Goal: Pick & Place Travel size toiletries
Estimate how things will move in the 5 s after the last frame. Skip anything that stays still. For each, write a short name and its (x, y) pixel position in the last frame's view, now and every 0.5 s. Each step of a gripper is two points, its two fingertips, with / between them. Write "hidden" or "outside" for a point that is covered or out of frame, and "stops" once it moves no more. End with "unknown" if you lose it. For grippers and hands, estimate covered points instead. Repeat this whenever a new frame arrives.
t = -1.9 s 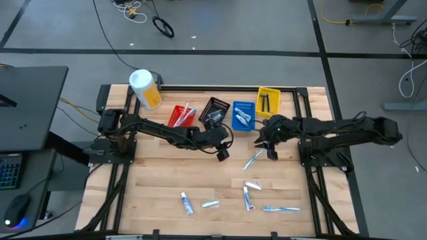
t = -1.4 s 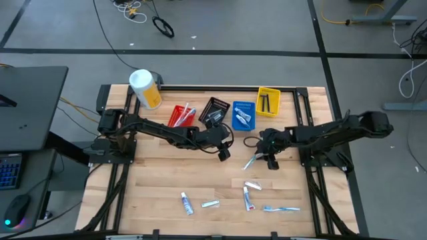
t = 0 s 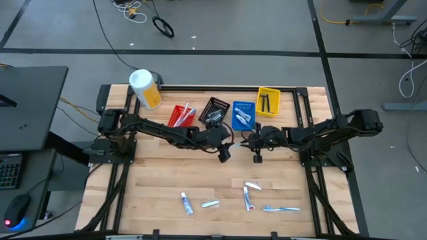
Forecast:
wrapped light-blue toothbrush: (248, 145) (244, 148) (241, 149) (240, 150) (239, 150) (236, 148) (231, 146) (228, 145) (227, 143) (219, 139) (208, 133)
robot's left gripper: (230, 135)/(234, 142) (230, 139)/(232, 146) (229, 138)/(232, 145) (229, 138)/(232, 145) (229, 138)/(232, 145) (229, 139)/(231, 146) (223, 140)/(224, 147) (223, 142)/(224, 149) (222, 142)/(222, 144) (218, 141)/(218, 143) (204, 134)/(204, 136)

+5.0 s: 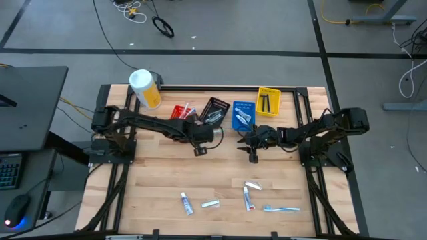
wrapped light-blue toothbrush: (208, 133) (185, 120) (184, 118) (182, 116) (183, 115) (184, 116) stops
robot's left gripper: (204, 134)/(204, 136) (181, 124)/(182, 126) (178, 123)/(180, 124) (175, 127)/(179, 130) (177, 126)/(179, 128) (178, 123)/(179, 123) (184, 117)/(185, 117) (184, 118)/(185, 118) (184, 121)/(186, 122) (184, 121)/(189, 124) (201, 142)/(203, 147)

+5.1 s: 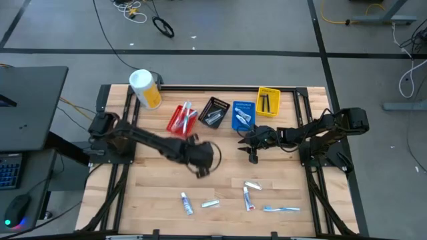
small pale-green packet: (210, 203) (210, 203) (210, 203) (207, 202) (205, 197) (211, 167) (215, 129) (214, 112) stops
robot's left gripper: (205, 151)/(207, 157) (213, 188)/(213, 194) (212, 198)/(212, 204) (205, 198)/(205, 204) (203, 198)/(203, 201) (212, 167)/(213, 170) (217, 123)/(219, 125) (213, 111)/(215, 113) (210, 110)/(212, 112) (212, 114)/(214, 116) (212, 112)/(215, 115)
robot's right gripper: (238, 149)/(238, 143) (238, 151)/(239, 146) (237, 154)/(238, 148) (236, 153)/(237, 148) (236, 153)/(236, 147) (236, 153)/(236, 147) (235, 152)/(235, 146) (232, 140)/(233, 134) (232, 131)/(234, 125) stops

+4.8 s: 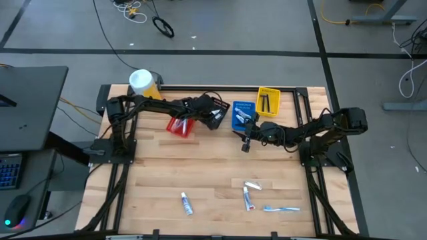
blue and white tube: (187, 204) (187, 204) (187, 204) (187, 204) (187, 204) (188, 204) (192, 201) (201, 179) (213, 150) (218, 143) (221, 138)
robot's left gripper: (212, 113)/(215, 116) (214, 113)/(217, 117) (203, 152)/(203, 157) (189, 188)/(187, 194) (186, 195)/(182, 202) (189, 198)/(184, 205) (189, 196)/(186, 201) (196, 177)/(195, 182) (209, 141)/(211, 145) (214, 136)/(215, 140) (218, 136)/(219, 140)
robot's right gripper: (233, 131)/(234, 125) (233, 133)/(235, 127) (234, 136)/(236, 130) (234, 138)/(236, 132) (234, 145)/(235, 140) (234, 145)/(235, 140) (234, 145)/(235, 140) (234, 145)/(235, 139) (230, 144)/(232, 139) (229, 142)/(230, 137) (229, 141)/(230, 136)

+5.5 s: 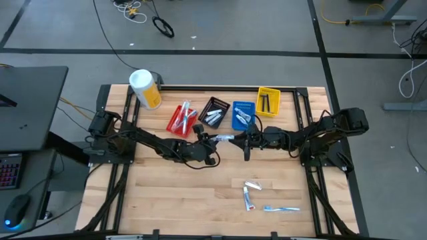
blue and white tube: (223, 138) (223, 138) (224, 135) (235, 127) (245, 119) (243, 122) stops
robot's left gripper: (218, 136)/(219, 140) (218, 136)/(219, 141) (217, 134)/(219, 140) (217, 134)/(219, 140) (217, 135)/(220, 141) (217, 135)/(220, 141) (218, 135)/(220, 141) (218, 135)/(220, 142) (220, 140)/(222, 146) (220, 132)/(222, 139) (221, 128)/(223, 134)
robot's right gripper: (229, 140)/(229, 138) (229, 139)/(229, 138) (231, 137)/(231, 136) (241, 123)/(241, 123) (247, 120)/(247, 120) (245, 124)/(246, 123) (242, 124)/(244, 122) (241, 140)/(241, 137) (241, 158)/(240, 154) (245, 164)/(244, 161) (247, 173)/(245, 168)

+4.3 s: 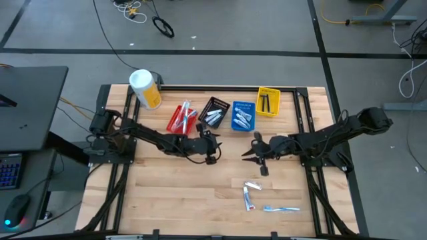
small silver-white packet: (253, 185) (253, 185) (253, 185) (253, 185) (252, 186) (250, 187) (248, 181) (239, 155) (234, 139) (233, 136) (232, 136)
robot's left gripper: (220, 136)/(222, 143) (221, 130)/(223, 136) (219, 121)/(222, 127) (233, 120)/(234, 127) (233, 123)/(233, 130) (231, 121)/(232, 128) (231, 122)/(232, 128) (231, 138)/(231, 144) (230, 133)/(231, 140) (230, 126)/(230, 133) (228, 130)/(229, 138)
robot's right gripper: (243, 159)/(242, 156) (245, 168)/(244, 164) (251, 182)/(249, 177) (255, 189)/(253, 184) (254, 188)/(253, 183) (252, 188)/(252, 185) (250, 183)/(250, 181) (242, 154)/(243, 152) (236, 139)/(236, 137) (234, 138)/(235, 136) (234, 136)/(235, 134)

